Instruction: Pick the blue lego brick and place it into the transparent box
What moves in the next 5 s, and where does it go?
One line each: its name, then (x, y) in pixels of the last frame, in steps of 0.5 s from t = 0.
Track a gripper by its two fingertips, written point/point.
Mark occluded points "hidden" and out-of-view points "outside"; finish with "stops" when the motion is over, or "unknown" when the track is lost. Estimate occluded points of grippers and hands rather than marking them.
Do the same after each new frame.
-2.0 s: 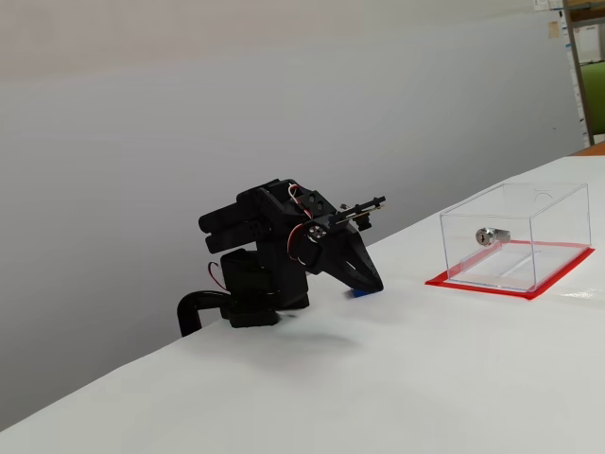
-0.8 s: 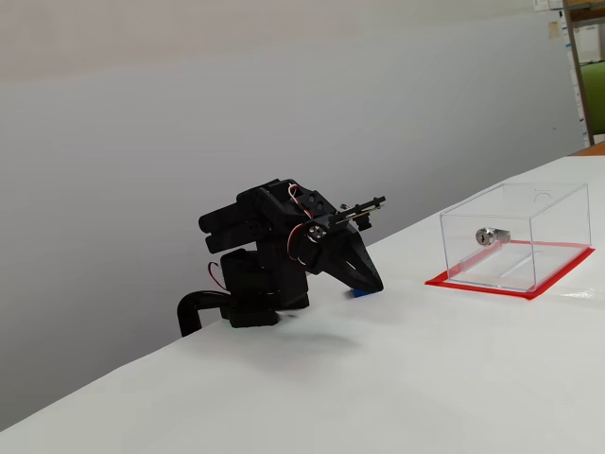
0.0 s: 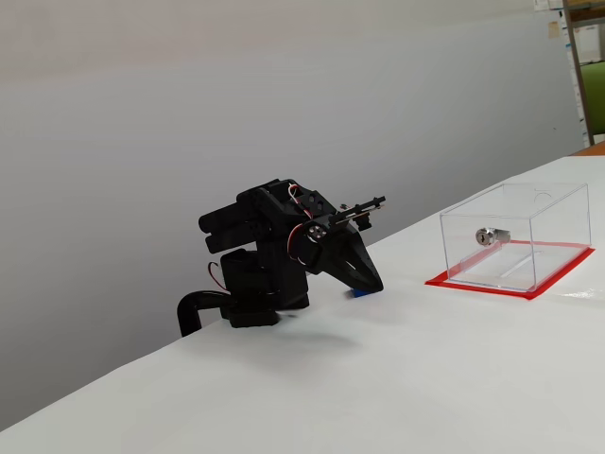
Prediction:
gripper: (374, 308)/(374, 308) (374, 308)/(374, 308) (374, 308)/(374, 308) (374, 308)/(374, 308) (374, 308)/(374, 308) (374, 308)/(374, 309) (385, 302)/(385, 302) (393, 286)/(393, 287) (388, 276)/(388, 276) (387, 242)/(387, 242) (367, 242)/(367, 242)

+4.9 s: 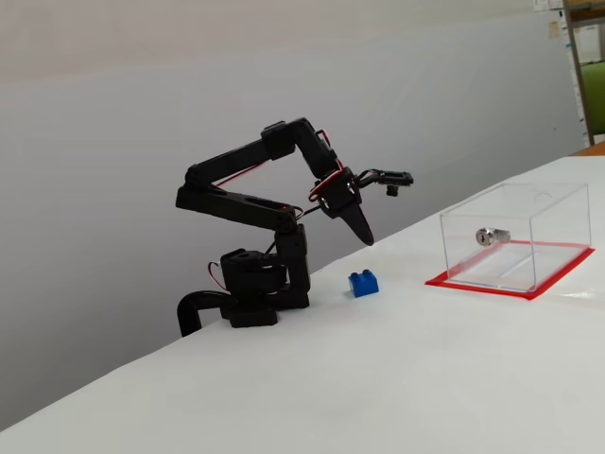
gripper: (369, 243)/(369, 243) (365, 250)/(365, 251) (358, 260)/(356, 266) (358, 260)/(355, 268) (358, 262)/(358, 271) (359, 263)/(358, 272) (362, 268)/(362, 276) (351, 275)/(350, 283) (353, 276)/(350, 284) (364, 275)/(362, 284) (361, 282)/(360, 291)

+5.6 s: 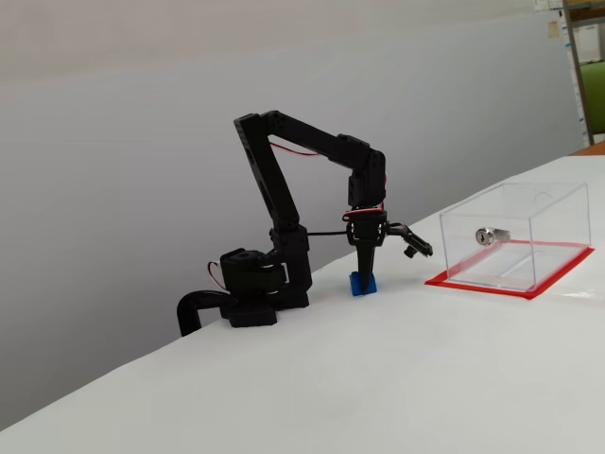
blue lego brick: (363, 283) (367, 274) (376, 251) (383, 220) (402, 173) (432, 135) (461, 137) (490, 155) (495, 190) (495, 228) (492, 260)
gripper: (365, 285)/(365, 290) (365, 284)/(365, 288) (380, 256)/(382, 260) (388, 218)/(391, 223) (405, 168)/(411, 171) (441, 135)/(447, 136) (469, 145)/(475, 146) (500, 157)/(507, 159) stops

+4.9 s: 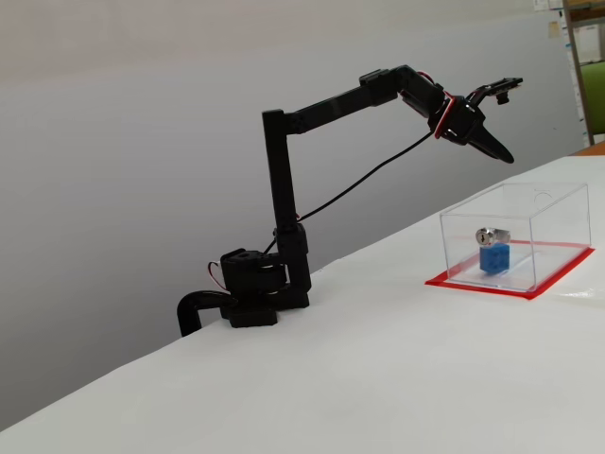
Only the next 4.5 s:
gripper: (503, 159)/(510, 161) (502, 159)/(505, 159) (499, 146)/(500, 146) (465, 115)/(465, 115) (420, 126)/(420, 126) (385, 182)/(385, 182) (384, 253)/(384, 253) (379, 300)/(379, 301) (376, 306)/(376, 306) (374, 309)/(373, 309)

